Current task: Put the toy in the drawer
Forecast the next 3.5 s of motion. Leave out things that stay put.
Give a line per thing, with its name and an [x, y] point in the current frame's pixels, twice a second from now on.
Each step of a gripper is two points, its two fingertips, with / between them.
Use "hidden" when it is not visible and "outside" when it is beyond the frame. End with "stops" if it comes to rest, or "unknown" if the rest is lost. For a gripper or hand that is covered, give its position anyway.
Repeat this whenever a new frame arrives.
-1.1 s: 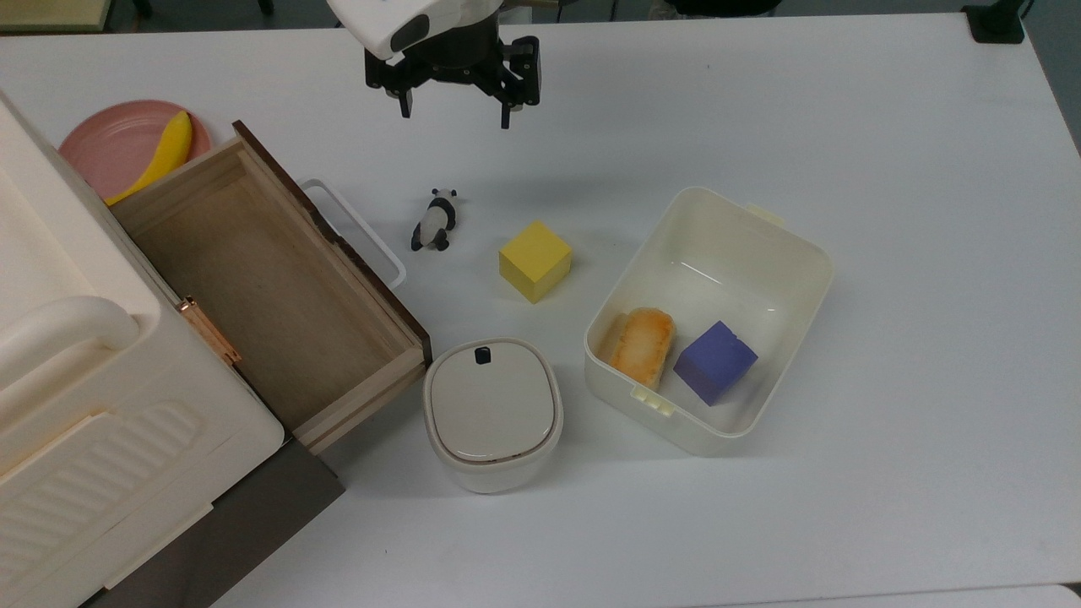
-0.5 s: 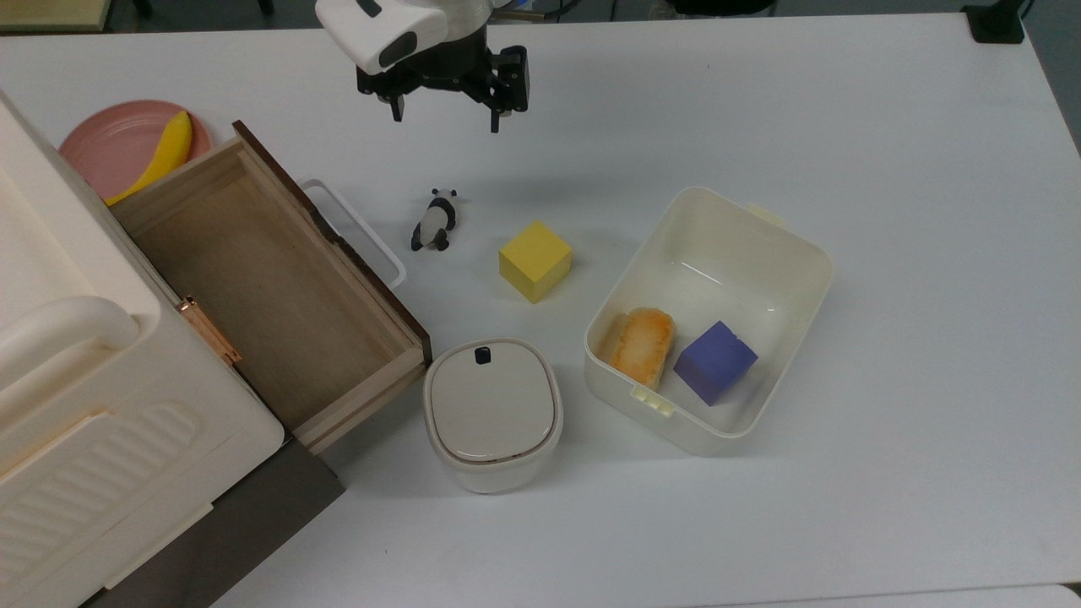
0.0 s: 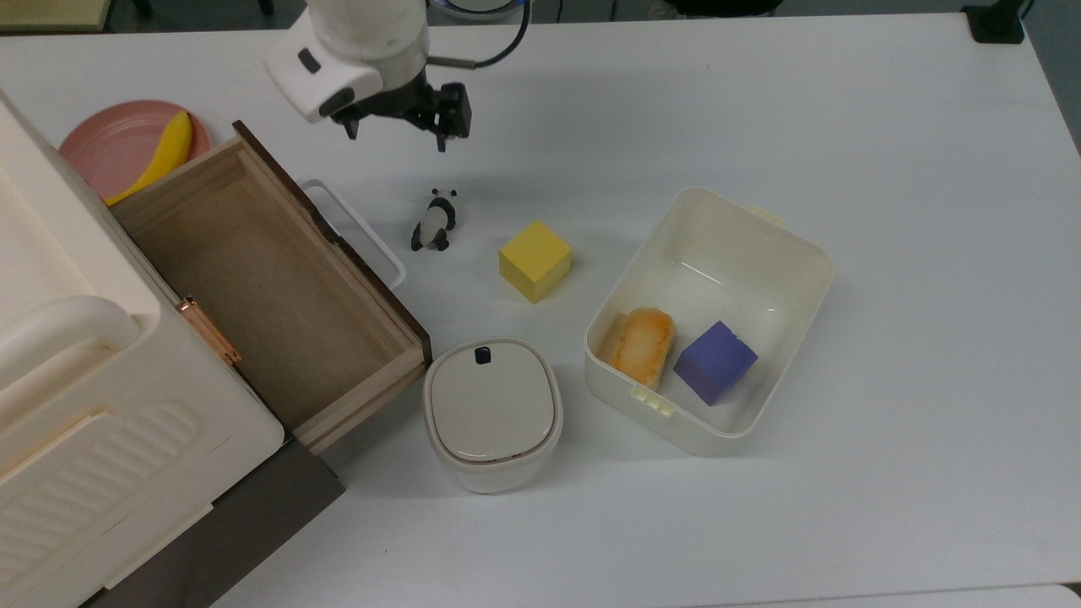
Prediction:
panda toy: [436, 221] [436, 221] [436, 221] [437, 213] [444, 171] [325, 195] [271, 263] [275, 296]
gripper: [358, 132]/[440, 142] [390, 169]/[462, 180] [420, 191]/[483, 202] [433, 201]/[457, 205] [439, 147]/[467, 147] [332, 180]/[360, 183] [282, 244]/[307, 251] [234, 237]/[301, 257]

